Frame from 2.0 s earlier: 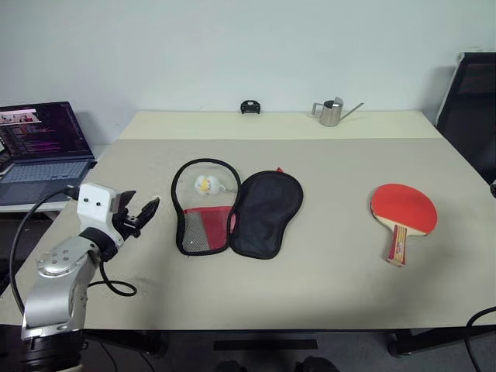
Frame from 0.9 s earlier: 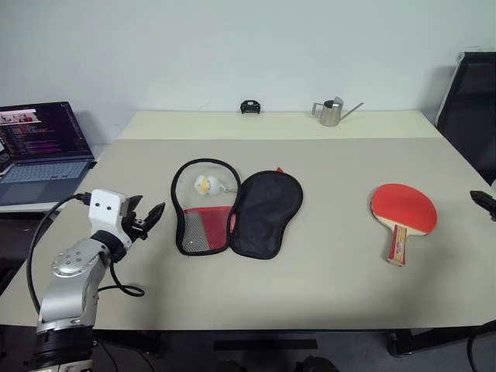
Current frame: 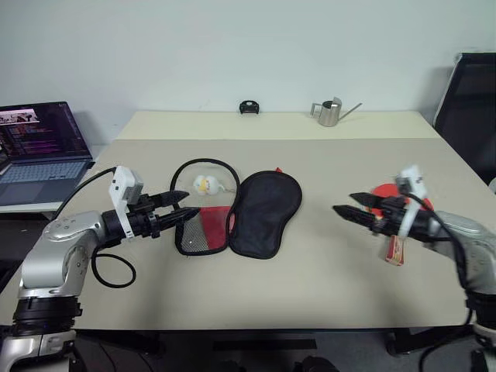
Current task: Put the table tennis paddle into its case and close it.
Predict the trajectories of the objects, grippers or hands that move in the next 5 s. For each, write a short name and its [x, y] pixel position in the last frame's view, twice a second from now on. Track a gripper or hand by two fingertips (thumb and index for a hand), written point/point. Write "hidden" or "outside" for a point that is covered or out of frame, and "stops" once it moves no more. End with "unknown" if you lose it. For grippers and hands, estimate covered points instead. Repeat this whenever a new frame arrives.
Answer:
red and black paddle case: [236, 208] [232, 208] [231, 208] [231, 208] [235, 208] [258, 199] [273, 196] [279, 196] [286, 197] stops
white duck keychain: [208, 185] [203, 185] [203, 185] [203, 185] [203, 185] [218, 180] [231, 179] [235, 179] stops
left gripper: [189, 194]/[201, 209] [191, 204]/[199, 221] [190, 205]/[199, 221] [190, 205]/[199, 222] [190, 204]/[200, 219] [198, 200]/[208, 216] [206, 201]/[215, 217] [209, 200]/[217, 216] [214, 197]/[222, 214] [230, 196]/[237, 215] [255, 195]/[257, 218]
right gripper: [332, 207]/[349, 195] [283, 226]/[301, 218] [262, 228]/[276, 222] [254, 229]/[260, 226] [274, 223]/[277, 221] [299, 212]/[302, 210] [317, 207]/[320, 205] [329, 199]/[332, 197] [351, 195]/[355, 193] [359, 206]/[370, 203] [367, 220]/[389, 216]

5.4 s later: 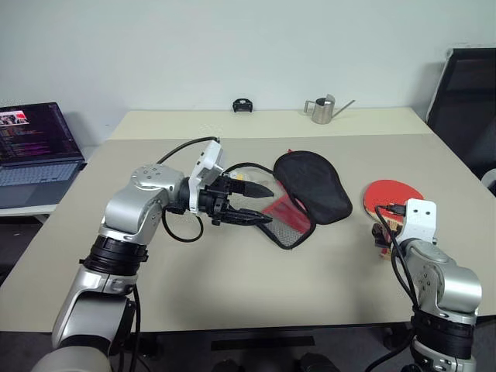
red table tennis paddle: [395, 213] [392, 215] [389, 213] [373, 200] [342, 188] [310, 177] [306, 175] [308, 178] [310, 179] stops
left gripper: [274, 195]/[273, 220] [272, 200]/[271, 224] [252, 195]/[256, 217] [241, 194]/[246, 216] [238, 194]/[245, 216] [235, 194]/[243, 216] [236, 195]/[243, 216] [236, 195]/[243, 216] [232, 190]/[241, 210] [201, 202]/[213, 216] [222, 204]/[235, 216]
right gripper: [374, 230]/[403, 226] [378, 230]/[395, 228] [381, 229]/[394, 227] [368, 218]/[381, 215] [341, 207]/[354, 203] [315, 196]/[327, 192] [311, 195]/[324, 191] [314, 198]/[328, 194] [309, 189]/[329, 180] [330, 178]/[353, 169] [329, 190]/[352, 179]

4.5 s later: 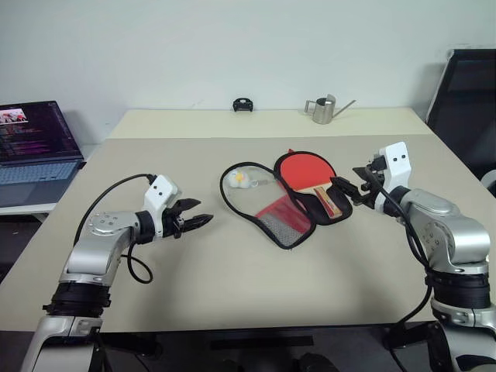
red and black paddle case: [286, 198] [288, 198] [288, 198] [288, 198] [297, 194] [308, 190] [319, 186] [317, 186] [314, 185] [306, 185] [306, 187]
left gripper: [201, 202]/[213, 216] [222, 204]/[235, 216] [231, 204]/[244, 217] [238, 204]/[251, 216] [251, 187]/[265, 199] [266, 166]/[281, 178] [281, 146]/[296, 157] [250, 151]/[263, 165] [233, 150]/[247, 166] [231, 153]/[245, 169] [221, 169]/[234, 186]
right gripper: [330, 178]/[353, 169] [329, 190]/[352, 179] [333, 216]/[347, 195] [340, 224]/[350, 200] [348, 215]/[360, 193] [356, 203]/[372, 184] [364, 191]/[384, 175] [337, 187]/[354, 180] [327, 192]/[339, 196] [322, 197]/[330, 201] [323, 204]/[327, 206]

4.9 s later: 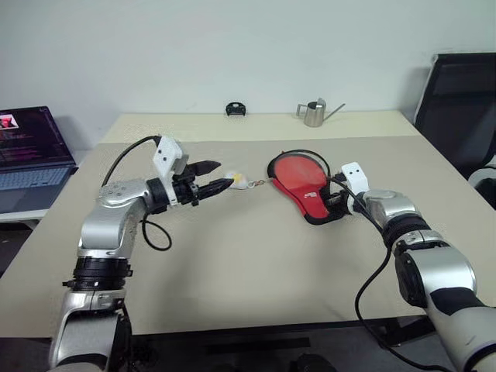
red table tennis paddle: [302, 181] [304, 190] [306, 198] [308, 212] [312, 231] [315, 236] [317, 242] [315, 242] [312, 241] stops
red and black paddle case: [306, 185] [307, 196] [308, 206] [310, 223] [315, 245] [318, 251] [321, 258] [318, 258] [315, 257] stops
white duck keychain: [236, 181] [239, 180] [241, 180] [248, 183] [259, 192] [262, 197] [264, 201] stops
left gripper: [221, 164]/[234, 181] [223, 188]/[232, 207] [226, 211]/[230, 232] [230, 232]/[231, 256] [237, 245]/[234, 271] [238, 247]/[236, 272] [240, 248]/[237, 274] [240, 250]/[237, 276] [241, 250]/[238, 276] [241, 250]/[240, 276] [239, 224]/[244, 245]
right gripper: [323, 202]/[327, 204] [323, 213]/[327, 215] [324, 225]/[327, 227] [326, 245]/[330, 247] [336, 274]/[339, 275] [339, 279]/[343, 281] [343, 285]/[346, 286] [336, 274]/[343, 283] [331, 261]/[343, 266] [325, 244]/[347, 232] [317, 227]/[340, 211]

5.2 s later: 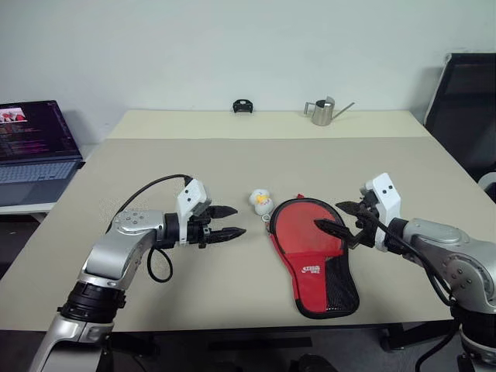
white duck keychain: [262, 202] [262, 202] [262, 202] [262, 202] [265, 202] [266, 203] [268, 193] [274, 194] [276, 188] hidden hidden
white VR controller: hidden hidden hidden hidden hidden hidden hidden hidden hidden [26, 184] [59, 164]
left gripper: [238, 212]/[246, 230] [231, 195]/[244, 210] [248, 184]/[261, 195] [255, 189]/[273, 202] [262, 197]/[278, 208] [263, 198]/[273, 208] [265, 190]/[276, 198] [271, 192]/[281, 200] [275, 183]/[283, 190] [288, 182]/[295, 189] [288, 174]/[296, 181]
right gripper: [314, 222]/[336, 205] [298, 233]/[317, 215] [294, 241]/[312, 222] [288, 239]/[307, 221] [284, 239]/[304, 221] [288, 232]/[308, 216] [287, 230]/[307, 217] [283, 232]/[303, 220] [281, 234]/[301, 222] [282, 240]/[303, 232] [284, 244]/[306, 237]
hand on the left: outside outside outside outside outside outside outside outside outside [41, 158]/[37, 179] [69, 134]/[71, 155]

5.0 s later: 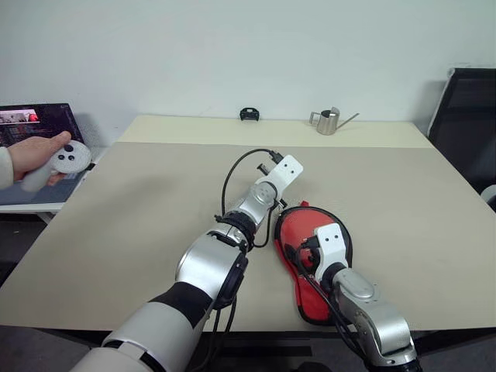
left gripper: [288, 174]/[296, 181] [280, 170]/[290, 179] [268, 166]/[282, 177] [254, 160]/[271, 170] [250, 187]/[265, 202] [298, 202]/[307, 228] [303, 221]/[312, 247] [305, 219]/[314, 246] [304, 219]/[313, 245] [305, 215]/[315, 241] [305, 213]/[315, 239]
right gripper: [284, 244]/[306, 237] [284, 244]/[305, 236] [282, 242]/[303, 234] [284, 239]/[305, 231] [286, 257]/[312, 247] [325, 229]/[350, 220] [324, 198]/[350, 191] [301, 183]/[325, 177] [298, 194]/[321, 186] [304, 199]/[319, 191] [305, 199]/[319, 191]

